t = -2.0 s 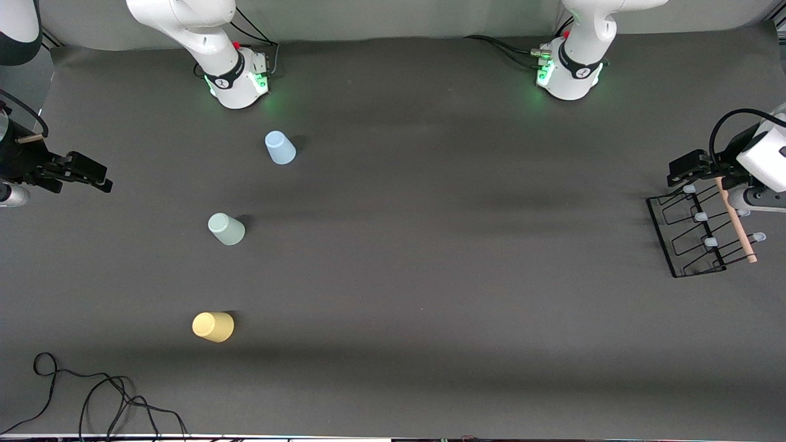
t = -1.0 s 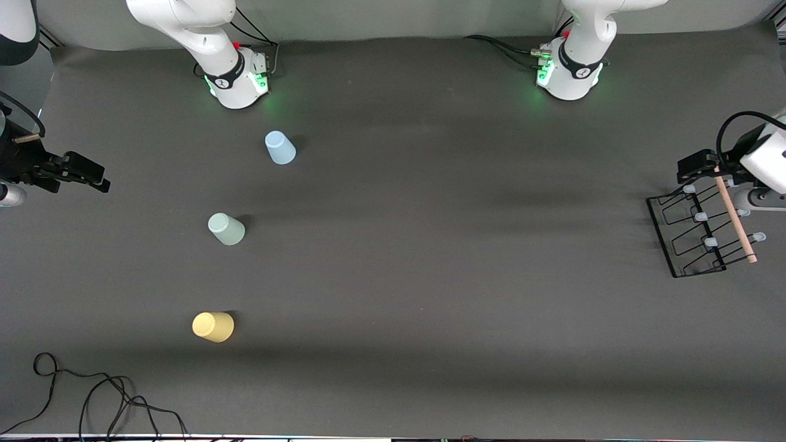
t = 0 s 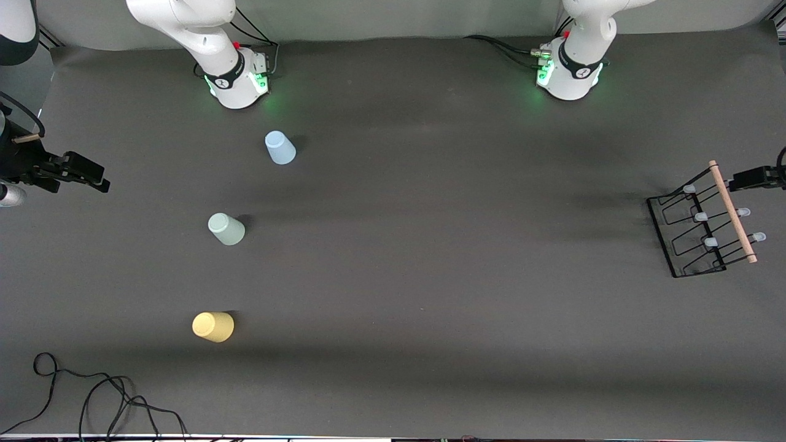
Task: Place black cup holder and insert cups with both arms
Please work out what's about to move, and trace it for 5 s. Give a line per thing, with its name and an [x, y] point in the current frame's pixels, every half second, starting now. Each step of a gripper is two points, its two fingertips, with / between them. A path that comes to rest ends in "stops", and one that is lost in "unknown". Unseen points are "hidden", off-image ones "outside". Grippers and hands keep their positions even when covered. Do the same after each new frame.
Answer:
black wire cup holder with wooden handle: [705, 223] [705, 223] [705, 223] [705, 223] [703, 221] [651, 220] [543, 220] [435, 219] [394, 209] [382, 206] [382, 206]
robot's left gripper: [733, 186]/[782, 184] [744, 208]/outside [718, 220]/[755, 219] [725, 218]/[740, 217] [721, 215]/[728, 215] [671, 212]/[678, 211] [555, 209]/[562, 208] [433, 202]/[440, 200] [386, 192]/[392, 191] [367, 194]/[388, 193] [417, 197]/[459, 192]
robot's right gripper: [60, 188]/[106, 188] [60, 188]/[106, 188] [60, 188]/[106, 188] [60, 188]/[106, 188] [61, 189]/[107, 188] [61, 189]/[107, 188] [61, 188]/[107, 188] [71, 187]/[117, 186] [124, 154]/[166, 152] [131, 166]/[172, 164] [177, 208]/[211, 206]

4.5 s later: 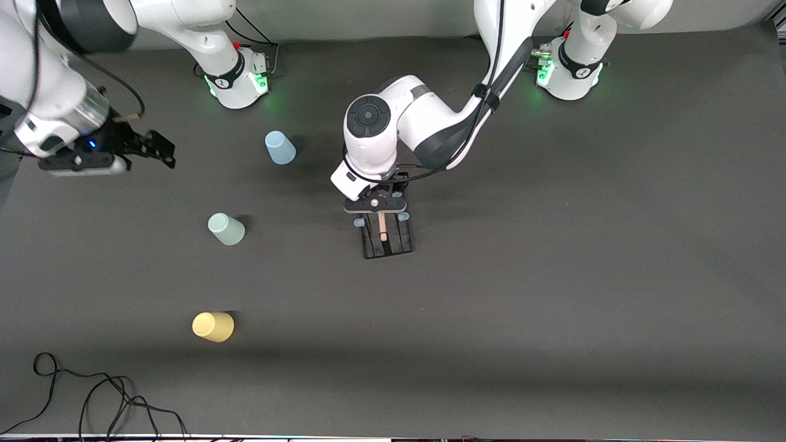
pale green cup: [226, 228] [226, 228] [226, 228] [217, 226] [200, 213] [184, 177] [299, 149] [351, 161] [353, 176] [357, 181] [357, 182]
robot's left gripper: [367, 194]/[388, 193] [420, 197]/[463, 192] [564, 191]/[616, 187] [671, 203]/[722, 200] [666, 194]/[716, 193] stops
robot's right gripper: [132, 168]/[172, 166] [178, 209]/[212, 207] [203, 227]/[234, 226] [211, 228]/[233, 227] [172, 210]/[198, 209] [145, 169]/[176, 173] [286, 136]/[309, 152] [339, 148]/[359, 165] [341, 163]/[358, 179] [345, 166]/[362, 181] [340, 161]/[364, 184]

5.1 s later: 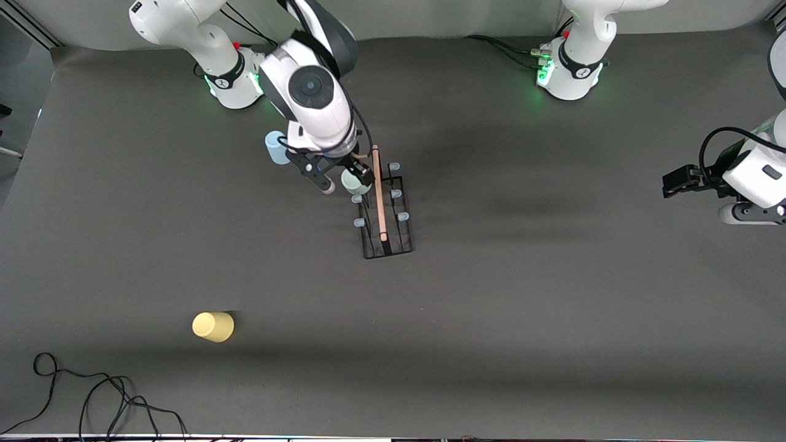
yellow cup: [214, 325] [214, 325] [214, 325] [214, 325] [214, 325] [216, 325] [193, 317] [232, 286] [292, 248] [347, 215] [355, 226]
robot's right gripper: [338, 158]/[363, 181] [275, 163]/[310, 184] [150, 234]/[194, 236] [146, 299]/[188, 292] [181, 325]/[216, 318] [196, 325]/[227, 320] [187, 323]/[212, 318] [140, 266]/[169, 265] [250, 216]/[276, 230] [339, 198]/[359, 217] [346, 211]/[364, 229]

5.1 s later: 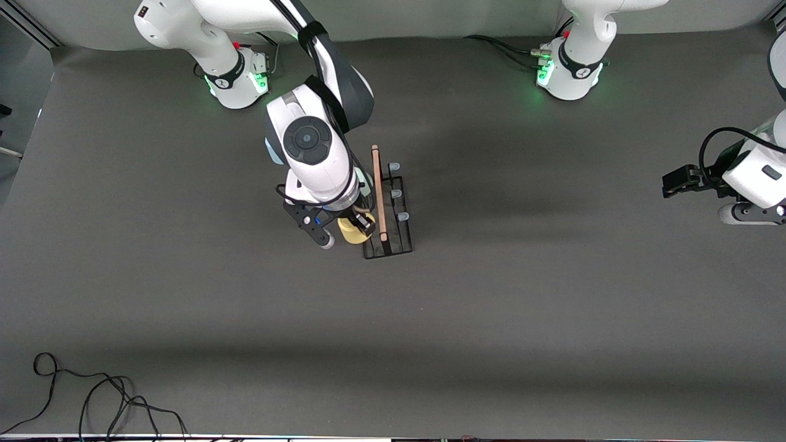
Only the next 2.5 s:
robot's right gripper: [346, 212]/[364, 230] [350, 216]/[367, 233] [347, 216]/[370, 240] [322, 178]/[351, 206] [219, 177]/[258, 197] [124, 177]/[168, 183]

